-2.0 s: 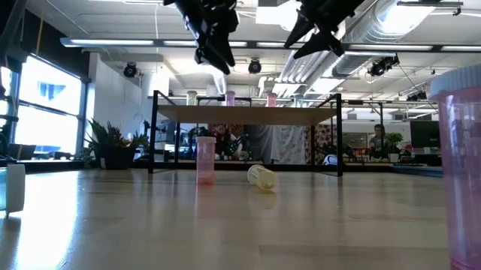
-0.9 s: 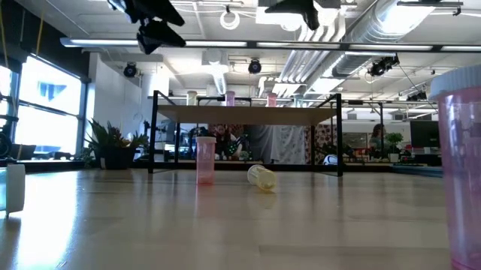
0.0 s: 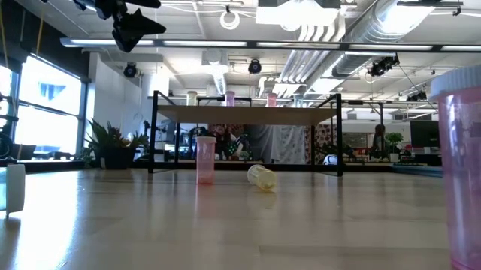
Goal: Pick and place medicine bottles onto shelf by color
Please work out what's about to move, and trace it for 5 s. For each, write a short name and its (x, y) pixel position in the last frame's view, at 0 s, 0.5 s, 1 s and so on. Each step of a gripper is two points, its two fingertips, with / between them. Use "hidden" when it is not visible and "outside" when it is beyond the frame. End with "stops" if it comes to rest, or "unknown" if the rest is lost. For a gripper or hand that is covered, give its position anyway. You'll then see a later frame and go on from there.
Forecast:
pink medicine bottle: (205, 160) (205, 160) (205, 160) (205, 160) (205, 160) (205, 160) (219, 112) (233, 64) (258, 37) (286, 14) (278, 56)
robot's left gripper: (167, 32)/(163, 11) (167, 33)/(162, 12) (167, 35)/(164, 15) (167, 36)/(164, 16) (165, 39)/(162, 20) (163, 43)/(160, 24) (163, 42)/(160, 24) (164, 41)/(161, 23) (173, 32)/(171, 15) (178, 21)/(180, 10) (176, 29)/(181, 20)
robot's right gripper: outside (212, 17)/(217, 38) (203, 71)/(208, 86) (200, 126)/(206, 133) (198, 144)/(204, 148) (200, 145)/(203, 147) (199, 117)/(203, 121) (224, 53)/(229, 57) (261, 6)/(265, 10) (285, 5)/(289, 7) (276, 46)/(278, 50)

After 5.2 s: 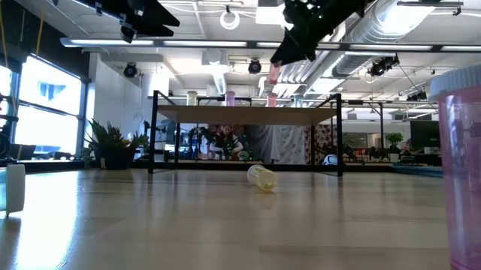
pink medicine bottle: (274, 72) (272, 88) (273, 89) (274, 100) stops
robot's left gripper: (175, 34)/(180, 26) (172, 39)/(179, 32) (171, 40)/(178, 33) (171, 40)/(178, 33) (171, 40)/(178, 33) (171, 40)/(178, 33) (170, 44)/(177, 37) (170, 52)/(175, 42) (167, 54)/(168, 40) (146, 59)/(144, 37) (115, 69)/(116, 43)
robot's right gripper: (271, 63)/(273, 66) (270, 85)/(273, 87) (271, 78)/(274, 80) (270, 88)/(272, 91) (269, 91)/(271, 94) (269, 92)/(273, 96) (268, 82)/(272, 86) (272, 71)/(276, 78) (279, 65)/(285, 74) (299, 71)/(308, 77) (298, 73)/(308, 79)

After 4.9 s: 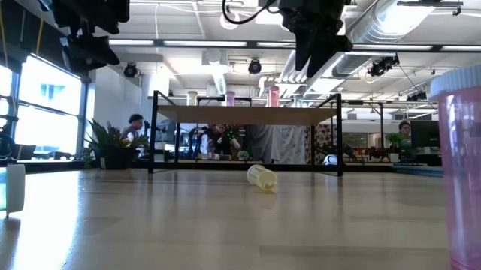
blue medicine bottle: (5, 188) (5, 188) (5, 188) (5, 188) (5, 188) (5, 188) (5, 189) (8, 191) (10, 193) (17, 181) (130, 108)
robot's left gripper: (120, 66)/(120, 40) (84, 92)/(88, 64) (52, 100)/(53, 56) outside outside outside outside outside outside outside (168, 107)/(171, 97)
robot's right gripper: (298, 72)/(308, 78) (300, 76)/(308, 82) (301, 80)/(308, 85) (300, 81)/(307, 86) (299, 81)/(306, 86) (299, 81)/(306, 85) (296, 80)/(303, 85) (295, 79)/(302, 84) (294, 78)/(301, 84) (295, 77)/(300, 83) (297, 37)/(299, 49)

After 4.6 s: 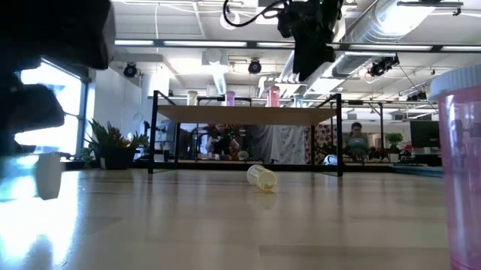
blue medicine bottle: (20, 178) (157, 90) (250, 39) (270, 31) (275, 11) (276, 8) (276, 9) (280, 12) (305, 25) (317, 45) (308, 78)
robot's left gripper: (20, 205)/(5, 203) (192, 92)/(197, 83) (253, 61)/(258, 52) (275, 36)/(278, 29) (277, 16)/(279, 9) (277, 12)/(279, 5) (277, 13)/(279, 6) (275, 17)/(279, 4) (262, 21)/(268, 8) (260, 27)/(265, 16) (260, 27)/(265, 18)
robot's right gripper: (295, 74)/(300, 81) (298, 31)/(299, 44) (285, 17)/(287, 32) outside outside/(276, 2) outside/(270, 7) outside/(271, 5) outside/(275, 8) outside (311, 48)/(315, 51) (297, 80)/(300, 83)

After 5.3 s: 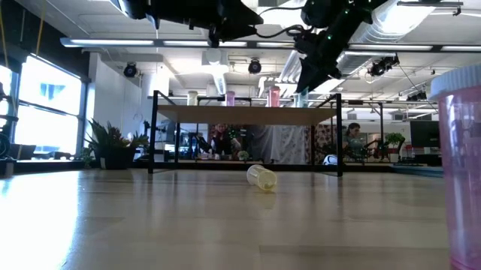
robot's left gripper: (257, 30)/(263, 22) (255, 32)/(262, 24) (255, 32)/(262, 24) (255, 32)/(262, 24) (253, 32)/(260, 24) (245, 28)/(251, 20) (243, 33)/(249, 25) (243, 33)/(249, 25) (242, 38)/(248, 30) (241, 39)/(247, 28) (230, 28)/(234, 14)
robot's right gripper: (297, 93)/(301, 95) (298, 95)/(302, 97) (298, 95)/(302, 97) (296, 90)/(302, 93) (303, 68)/(310, 73) (337, 62)/(346, 66) (370, 69)/(382, 79) (422, 59)/(432, 74) outside outside outside/(462, 58)

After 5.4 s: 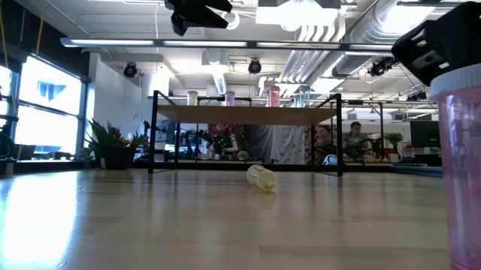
purple medicine bottle: (469, 173) (469, 173) (469, 173) (470, 172) (473, 172) (476, 171) (420, 110) (364, 50) (308, 25) (252, 9) (218, 0)
robot's left gripper: (228, 27)/(232, 13) (228, 25)/(232, 12) (229, 21)/(231, 7) (229, 22)/(231, 9) (228, 22)/(231, 9) (228, 22)/(231, 9) (227, 25)/(230, 10) (205, 45)/(205, 28) (200, 33)/(191, 11) (201, 31)/(190, 9) (216, 18)/outside
robot's right gripper: outside/(468, 109) outside outside/(462, 162) outside/(464, 187) outside/(436, 176) outside/(454, 180) outside/(468, 178) (388, 38)/(370, 65) outside/(286, 1) outside outside

